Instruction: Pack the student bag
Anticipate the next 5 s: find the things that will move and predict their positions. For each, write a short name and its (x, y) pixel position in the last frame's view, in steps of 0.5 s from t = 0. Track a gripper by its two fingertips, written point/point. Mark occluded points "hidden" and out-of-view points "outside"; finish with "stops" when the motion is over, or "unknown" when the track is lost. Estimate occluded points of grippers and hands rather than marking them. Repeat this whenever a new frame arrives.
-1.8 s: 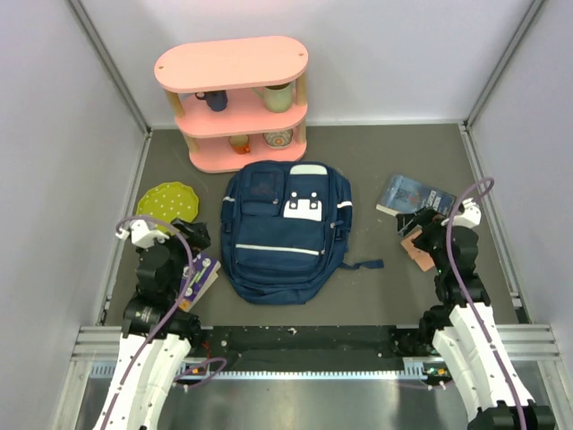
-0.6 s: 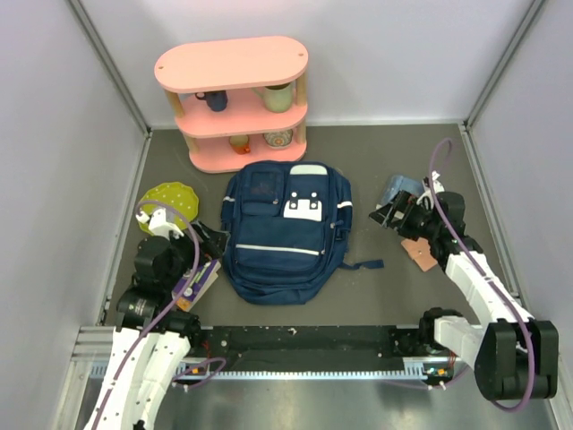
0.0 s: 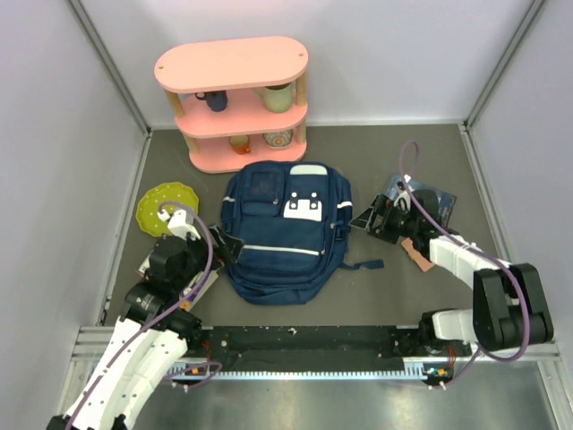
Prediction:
navy blue backpack: (286, 232) (287, 232) (289, 233) (297, 239) (300, 241) (298, 241) (315, 218) (326, 211) (336, 208) (345, 206) (347, 205)
robot's left gripper: (218, 247)/(243, 242) (223, 244)/(248, 239) (229, 243)/(254, 238) (234, 245)/(259, 240) (235, 243)/(259, 239) (235, 244)/(260, 240) (243, 237)/(267, 235) (299, 231)/(327, 240) (338, 269)/(365, 282) (347, 255)/(373, 263) (352, 254)/(365, 257)
robot's right gripper: (351, 223)/(368, 231) (340, 203)/(353, 213) (338, 203)/(338, 203) (355, 235)/(369, 242) (361, 219)/(377, 230) (351, 219)/(357, 225) (361, 203)/(361, 203) (413, 201)/(413, 202) (412, 209)/(413, 210) (403, 214)/(404, 215) (403, 214)/(404, 215)

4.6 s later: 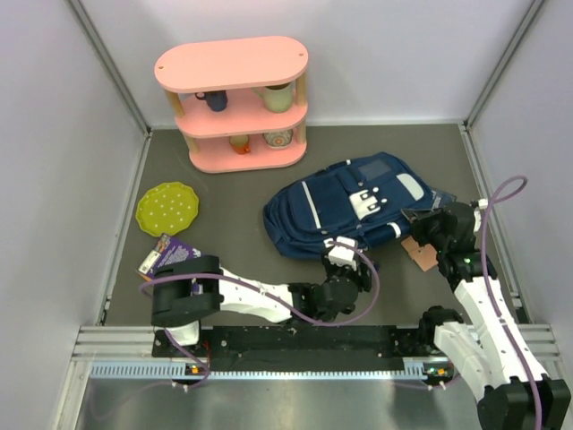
navy blue backpack: (347, 205) (347, 205) (346, 205) (339, 207) (325, 219) (321, 227) (321, 228) (321, 228) (324, 227) (328, 225) (332, 223)
robot's left gripper: (348, 255)/(371, 261) (355, 253)/(361, 255) (353, 253)/(353, 253) (323, 265)/(323, 265) (336, 287)/(336, 287) (342, 293)/(342, 293) (345, 289)/(345, 289) (346, 291)/(346, 291) (342, 291)/(342, 291) (301, 291)/(301, 291) (319, 288)/(319, 288)
robot's right gripper: (403, 213)/(404, 214) (403, 214)/(404, 215) (403, 215)/(403, 216) (405, 207)/(406, 208) (376, 186)/(379, 190) (404, 187)/(424, 205) (372, 254)/(385, 267) (362, 260)/(367, 266) (368, 248)/(368, 248) (372, 219)/(374, 220) (382, 228)/(403, 241)

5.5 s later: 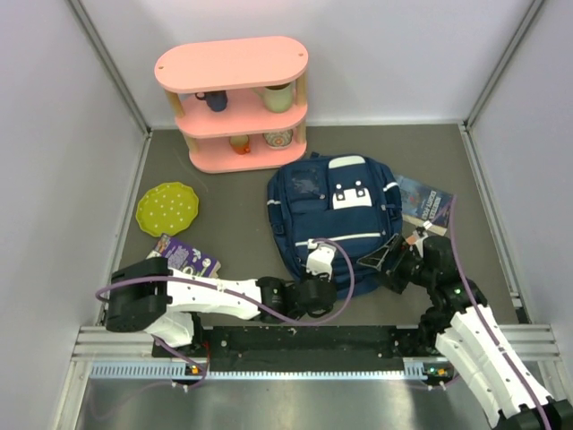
navy blue backpack: (336, 223) (336, 222) (337, 221) (335, 221) (335, 221) (325, 225) (312, 233) (298, 233) (294, 228) stops
robot's left gripper: (330, 288)/(330, 288) (335, 287)/(335, 287) (294, 274)/(294, 274) (274, 249)/(274, 249) (255, 254)/(278, 251) (238, 249)/(266, 242) (228, 250)/(257, 245) (227, 250)/(257, 246) (211, 260)/(240, 248) (173, 258)/(196, 235) (153, 277)/(171, 249)
robot's right gripper: (359, 262)/(371, 276) (358, 270)/(358, 270) (364, 259)/(364, 259) (363, 253)/(363, 253) (361, 251)/(361, 251) (339, 254)/(339, 254) (319, 273)/(319, 273) (314, 265)/(314, 265) (310, 260)/(332, 251) (290, 242)/(309, 236) (258, 234)/(275, 229)

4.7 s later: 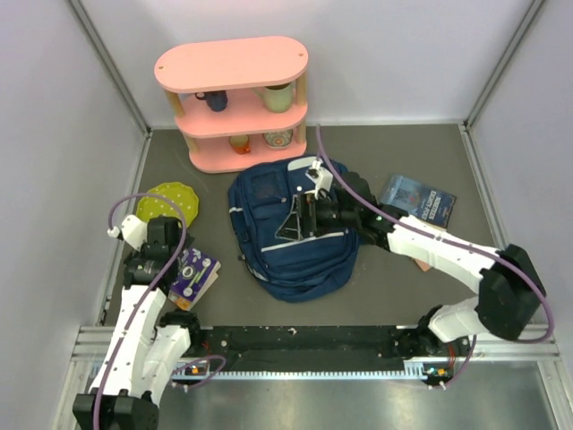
purple book: (179, 264) (179, 264) (179, 264) (179, 264) (181, 263) (181, 262) (182, 262) (188, 258) (192, 256) (192, 256) (220, 242)
robot's left gripper: (159, 265)/(179, 239) (152, 285)/(167, 256) (158, 294)/(171, 265) (162, 285)/(176, 258) (151, 297)/(161, 267) (154, 287)/(165, 258) (161, 282)/(174, 255) (167, 275)/(182, 249) (169, 273)/(184, 248) (169, 272)/(185, 247) (165, 250)/(183, 227)
robot's right gripper: (277, 234)/(295, 229) (251, 234)/(268, 230) (240, 230)/(256, 226) (223, 242)/(239, 237) (224, 245)/(240, 240) (224, 245)/(240, 240) (209, 232)/(224, 226) (209, 261)/(226, 255) (205, 261)/(223, 257) (213, 264)/(216, 264) (235, 252)/(237, 252)

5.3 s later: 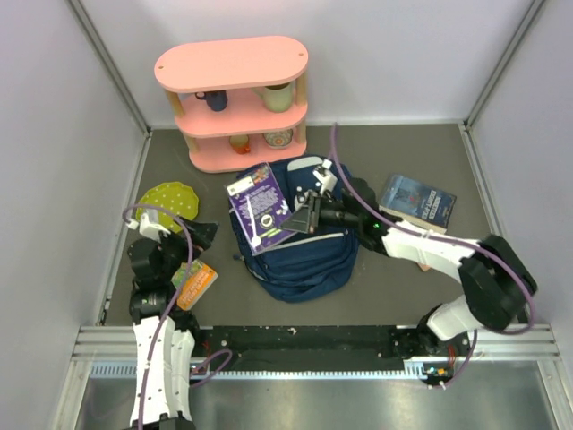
purple book: (261, 209) (277, 223) (270, 224) (263, 225) (259, 225) (262, 222) (263, 221) (263, 219) (269, 218) (325, 209) (396, 213)
robot's left gripper: (203, 237)/(218, 223) (239, 229)/(250, 226) (258, 225)/(265, 225) (250, 224)/(252, 223) (244, 218)/(245, 217) (247, 214)/(247, 213) (247, 213)/(247, 212) (246, 214)/(246, 212) (248, 217)/(248, 213) (250, 221)/(270, 218) (307, 258)/(330, 279)
robot's right gripper: (281, 227)/(282, 227) (296, 241)/(298, 241) (297, 252)/(298, 252) (324, 224)/(342, 225) (310, 253)/(319, 259) (287, 236)/(292, 247) (277, 234)/(278, 239) (278, 233)/(279, 238) (280, 233)/(280, 234) (340, 225)/(342, 226) (398, 230)/(401, 231)

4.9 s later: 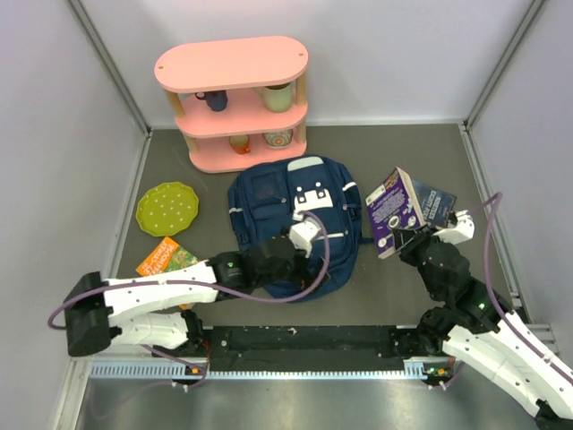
purple book: (395, 212) (401, 214) (404, 216) (405, 216) (407, 217) (393, 228) (367, 247) (345, 250) (332, 237) (314, 218) hidden
robot's left gripper: (304, 256)/(327, 276) (311, 268)/(328, 285) (322, 273)/(329, 281) (321, 271)/(329, 279) (322, 271)/(322, 271) (305, 207)/(305, 207) (320, 206)/(320, 206) (326, 211)/(326, 211) stops
robot's right gripper: (396, 229)/(399, 231) (406, 233)/(409, 234) (407, 233)/(410, 234) (407, 234)/(410, 235) (408, 234)/(411, 235) (417, 243)/(420, 244) (383, 263)/(384, 264) (352, 268)/(352, 269) (345, 249)/(346, 252) (326, 227)/(327, 229) (314, 213)/(315, 216)

